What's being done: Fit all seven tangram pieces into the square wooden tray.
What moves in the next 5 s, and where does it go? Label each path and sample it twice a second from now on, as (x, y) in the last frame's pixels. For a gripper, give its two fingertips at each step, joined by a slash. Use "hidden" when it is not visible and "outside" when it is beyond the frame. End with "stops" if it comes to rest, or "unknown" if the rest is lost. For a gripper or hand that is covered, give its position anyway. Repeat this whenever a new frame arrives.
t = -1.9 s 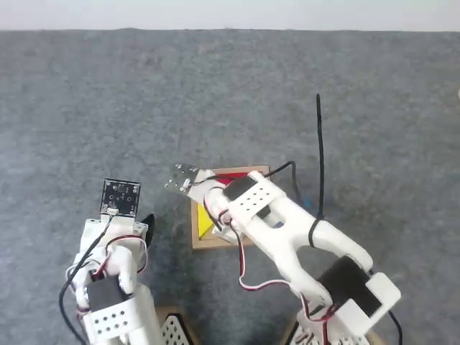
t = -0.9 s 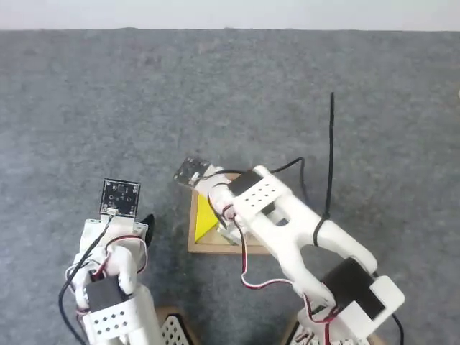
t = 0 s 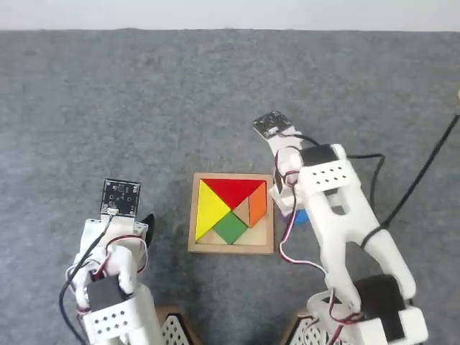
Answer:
purple triangle: (290, 206) (290, 206) hidden hidden hidden (282, 185) stops
right gripper: (295, 200)/(315, 189) (301, 206)/(321, 198) (300, 209)/(320, 201) (290, 208)/(310, 199) (287, 209)/(306, 200) (293, 203)/(308, 199) (299, 203)/(313, 198) (248, 203)/(256, 193) (216, 208)/(221, 194) (215, 219)/(218, 206) (216, 227)/(218, 213)

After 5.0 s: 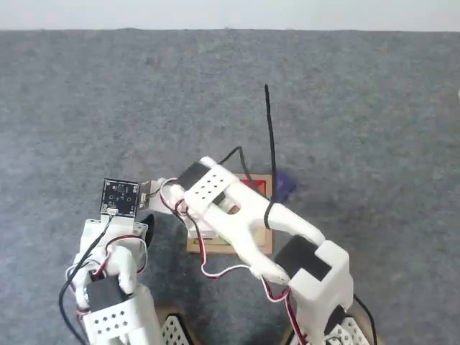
square wooden tray: (231, 213) (231, 212) (231, 212) (233, 205) (234, 198) stops
large yellow triangle: (208, 210) hidden hidden hidden hidden (213, 190) stops
large red triangle: (231, 190) (232, 189) (233, 188) (236, 182) (240, 175) (240, 175) hidden hidden (240, 175) stops
orange parallelogram: (257, 204) (257, 203) (258, 202) hidden hidden hidden (261, 195) stops
small tan triangle: (241, 211) hidden hidden hidden (246, 198) hidden (246, 198) stops
green square: (229, 228) (230, 227) (230, 227) (230, 218) (231, 211) stops
purple triangle: (282, 185) (283, 185) (283, 185) (286, 184) (290, 183) (290, 183) hidden hidden (290, 185) (289, 193) (287, 193)
right gripper: (216, 227)/(218, 213) (216, 230)/(218, 217) (216, 234)/(218, 220) (219, 224)/(222, 210) (222, 213)/(227, 198) (230, 204)/(236, 187) (253, 184)/(266, 171) (269, 181)/(285, 173) (285, 178)/(305, 175) (288, 189)/(307, 187) (294, 206)/(312, 202)

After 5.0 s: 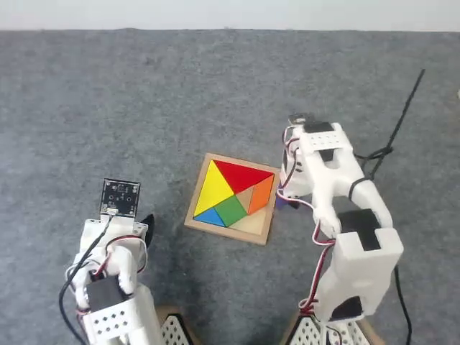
purple triangle: (287, 193) (287, 192) (287, 190) (303, 192) hidden hidden (316, 188) (323, 186) hidden (316, 176) (315, 176)
right gripper: (294, 206)/(312, 202) (288, 191)/(307, 188) (286, 182)/(305, 180) (307, 190)/(324, 191) (302, 190)/(321, 189) (302, 189)/(322, 188) (310, 189)/(329, 190) (321, 185)/(340, 186) (327, 168)/(346, 169) (318, 167)/(338, 167) (303, 176)/(322, 175)

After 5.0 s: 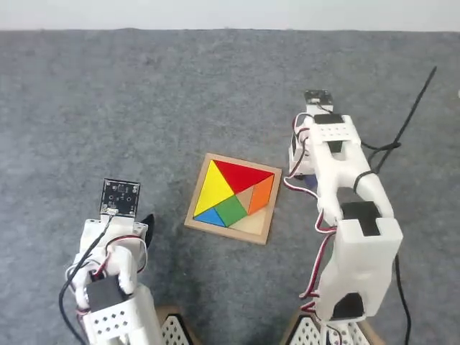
purple triangle: (315, 176) (310, 173) (308, 171) (304, 169) (295, 168) (276, 179) (252, 197) (227, 215) (228, 213) (242, 205) (246, 213)
right gripper: (303, 176)/(322, 175) (306, 168)/(325, 166) (303, 166)/(322, 162) (301, 165)/(317, 160) (295, 161)/(310, 159) (278, 170)/(292, 170) (254, 188)/(268, 190) (230, 206)/(244, 209) (231, 206)/(244, 214) (247, 198)/(257, 208) (246, 200)/(258, 212)

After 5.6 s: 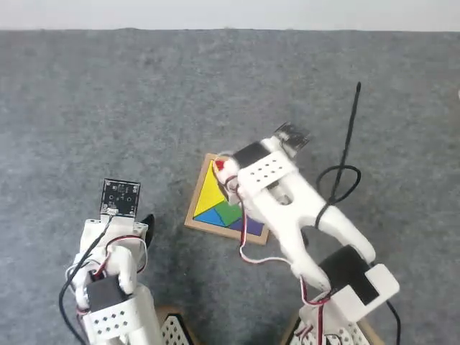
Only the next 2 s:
right gripper: (244, 202)/(259, 217) (270, 207)/(289, 215) (294, 217)/(313, 224) (318, 230)/(337, 234) (342, 242)/(360, 245)

